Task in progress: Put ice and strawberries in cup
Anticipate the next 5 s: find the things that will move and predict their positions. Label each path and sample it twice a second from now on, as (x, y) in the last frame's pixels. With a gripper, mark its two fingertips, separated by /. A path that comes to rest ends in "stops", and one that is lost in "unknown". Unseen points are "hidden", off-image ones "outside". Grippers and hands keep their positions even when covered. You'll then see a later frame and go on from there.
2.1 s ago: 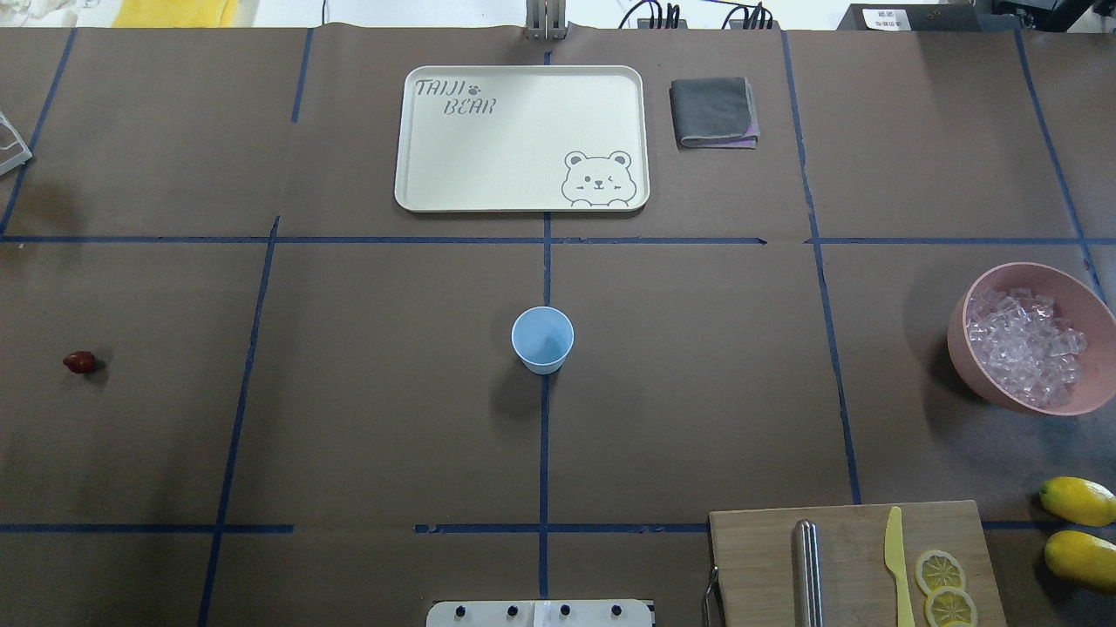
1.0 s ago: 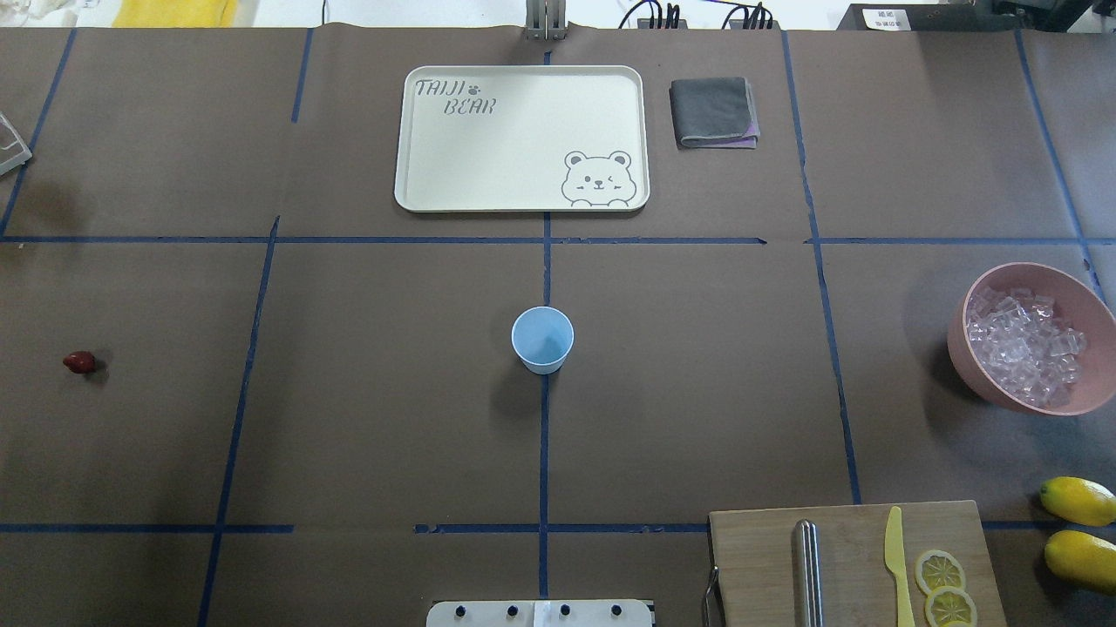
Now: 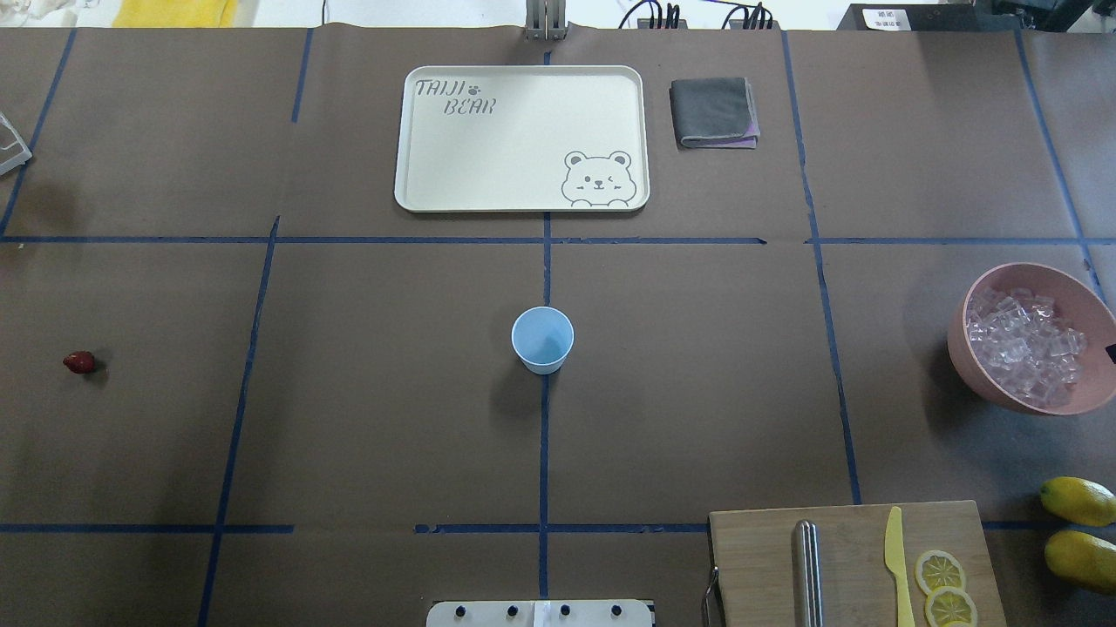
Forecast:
clear ice cube: (1051, 359) (1051, 359) (1051, 359) (1051, 359) (1051, 359) (1051, 359) (1058, 347) (1075, 316) (1002, 284) (783, 286) (637, 309)
robot's right gripper: (1114, 354)/outside (1083, 354)/outside (1065, 356)/(1113, 335) (1047, 353)/(1094, 332) (1044, 357)/(1091, 337) (1043, 364)/(1084, 345) (1052, 358)/(1066, 352) (1082, 337)/(1097, 331) (1026, 289)/(1042, 286) (770, 284)/(786, 287) (590, 316)/(606, 321)

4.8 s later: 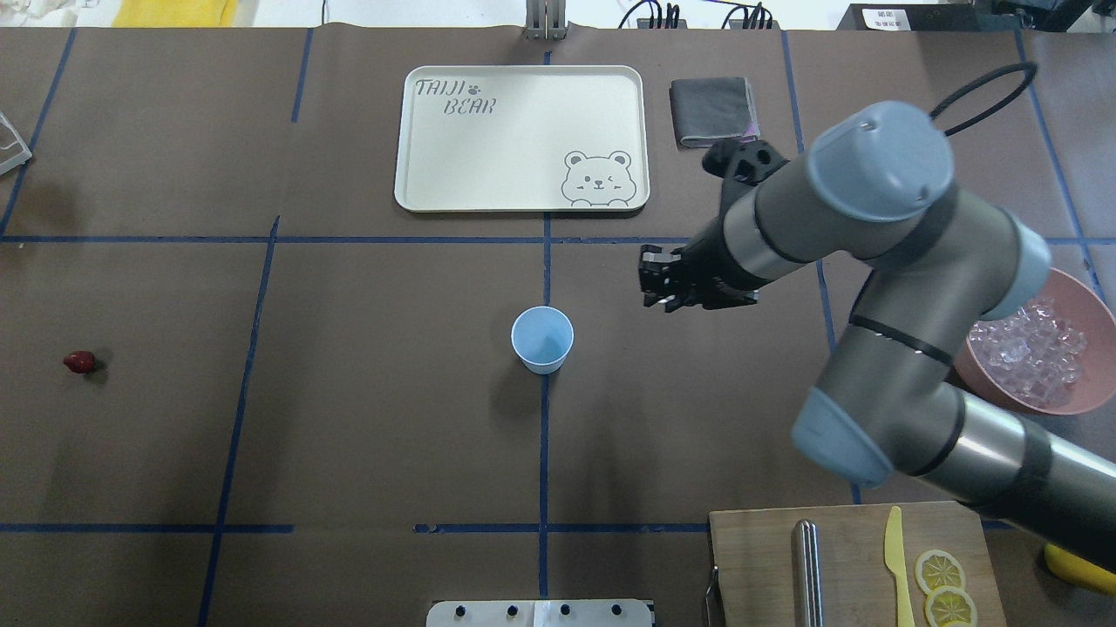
clear ice cube: (659, 300) (612, 319) (565, 338) (541, 348) stops
robot's right gripper: (650, 300)/(666, 304) (561, 324)/(577, 329) (535, 330)/(562, 338) (529, 316)/(578, 330) (698, 265)/(747, 282) (914, 281)/(963, 284) (998, 318)/(1046, 311) (1005, 329)/(1057, 322) (995, 341)/(1046, 336) (989, 350)/(1038, 345) (991, 355)/(1034, 350)

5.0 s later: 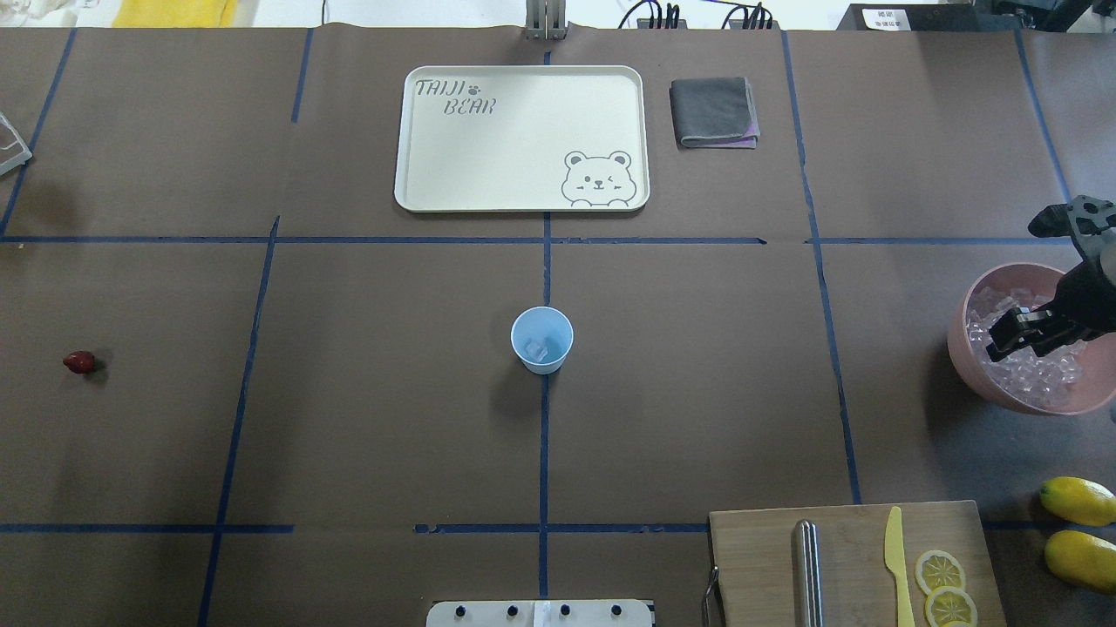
clear ice cube: (1003, 352) (1004, 350) (1005, 337) (837, 320) (670, 304) (530, 289) (533, 308) (539, 332) (539, 343) stops
robot's right gripper: (991, 355)/(1033, 350) (1000, 357)/(1020, 355) (1006, 339)/(1022, 337) (929, 263)/(945, 265) (639, 268)/(656, 274) (519, 285)/(536, 291) (517, 307)/(532, 312) (528, 317)/(550, 325) (532, 301)/(584, 319) (761, 240)/(812, 257) (974, 281)/(1026, 273)

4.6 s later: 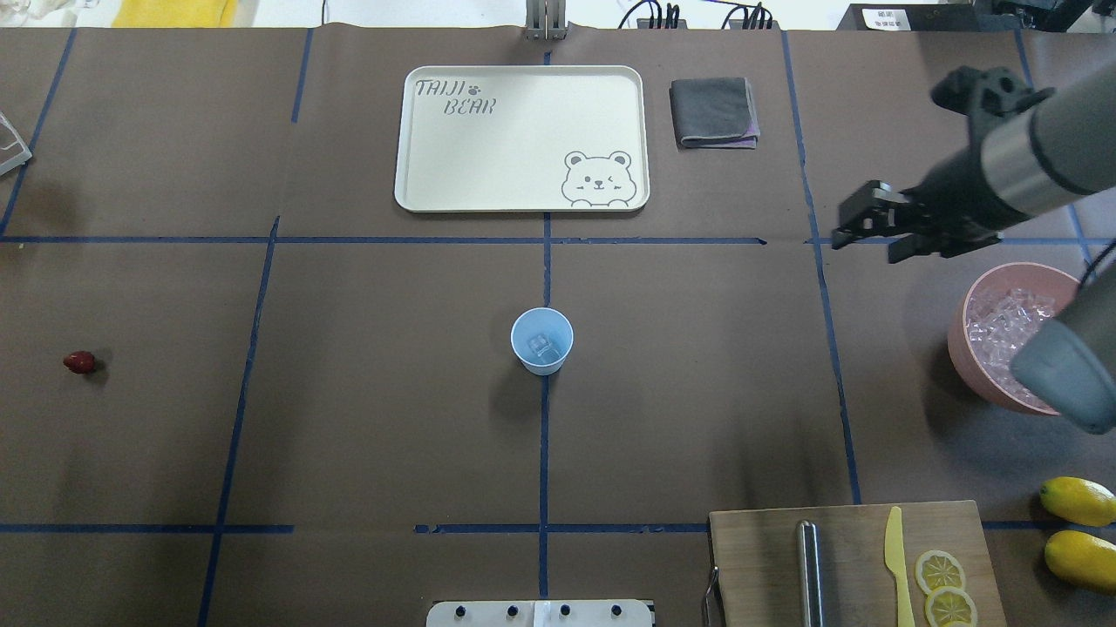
clear ice cube: (1008, 329) (1008, 329) (1008, 329) (1008, 329) (1008, 329) (1008, 329) (1008, 329) (969, 314) (899, 286) (829, 259) (699, 276)
robot's right gripper: (830, 242)/(881, 255) (991, 289)/(1042, 277) (1005, 302)/(1050, 279) (993, 319)/(1037, 294) (989, 330)/(1031, 306) (994, 333)/(1030, 312) (1003, 333)/(1028, 319) (1009, 327)/(1022, 320) (995, 296)/(1010, 289) (853, 252)/(869, 253) (687, 275)/(703, 282)

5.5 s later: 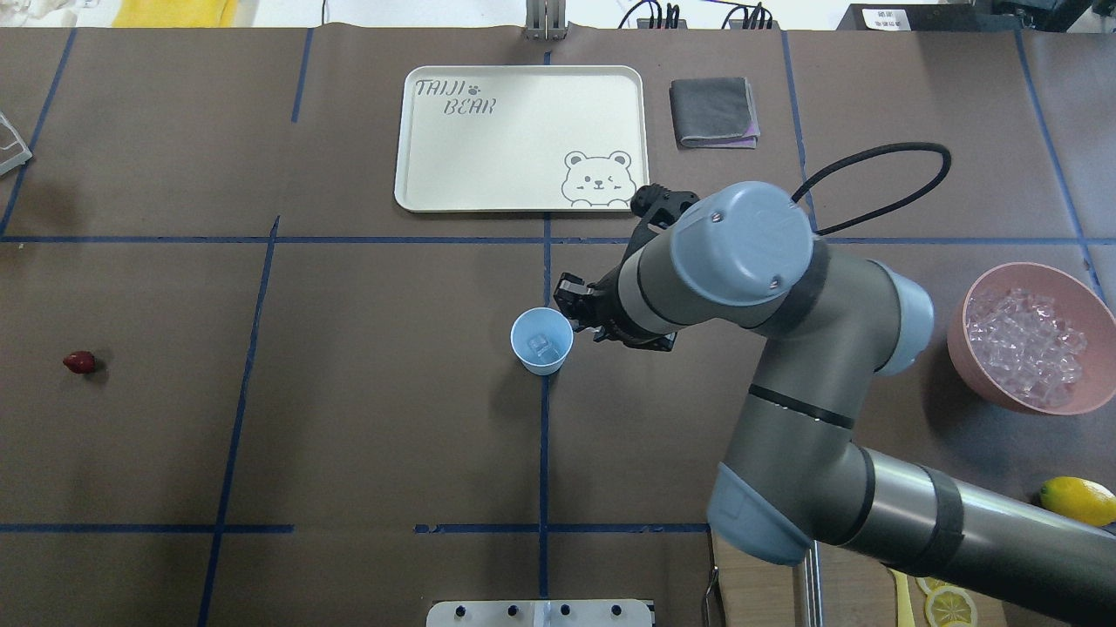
red strawberry: (80, 362) (80, 362) (80, 362) (80, 362) (80, 362) (80, 362) (80, 362) (80, 362) (80, 362) (127, 360) (274, 355)
clear ice cube: (579, 326) (534, 334) (535, 352) stops
robot's left gripper: outside outside outside outside outside outside/(6, 314) (65, 348)/(128, 349) (66, 357)/(129, 358) (68, 367)/(111, 367) (97, 359)/(119, 359) (228, 307)/(248, 301)
robot's right gripper: (582, 323)/(598, 330) (534, 328)/(549, 335) (522, 328)/(545, 338) (511, 324)/(558, 345) (550, 301)/(599, 324) (698, 257)/(769, 295) (782, 262)/(856, 289) (786, 261)/(859, 287) (786, 260)/(859, 286) (795, 255)/(869, 282) (890, 250)/(965, 269)

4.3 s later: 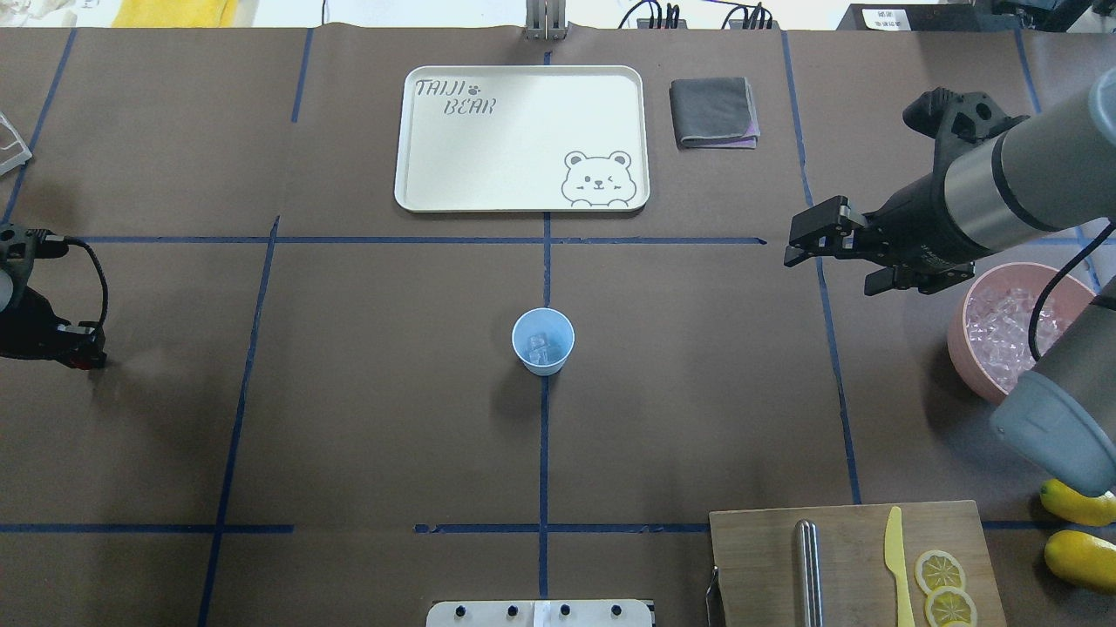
red strawberry: (80, 362) (227, 357) (374, 351) (520, 345) (539, 335) stops
robot's left gripper: (85, 366)/(106, 366) (162, 328)/(184, 324) (409, 325)/(430, 316) (526, 349)/(547, 341) (535, 344)/(556, 336) (529, 333)/(567, 319) (508, 320)/(562, 298) (349, 259)/(402, 243) (79, 223)/(129, 227) outside outside
robot's right gripper: (788, 259)/(862, 285) (852, 249)/(927, 273) (926, 252)/(1002, 268) (932, 255)/(1008, 270) (932, 256)/(1008, 271) (932, 255)/(1007, 271) (938, 251)/(1014, 267) (1049, 218)/outside outside outside outside

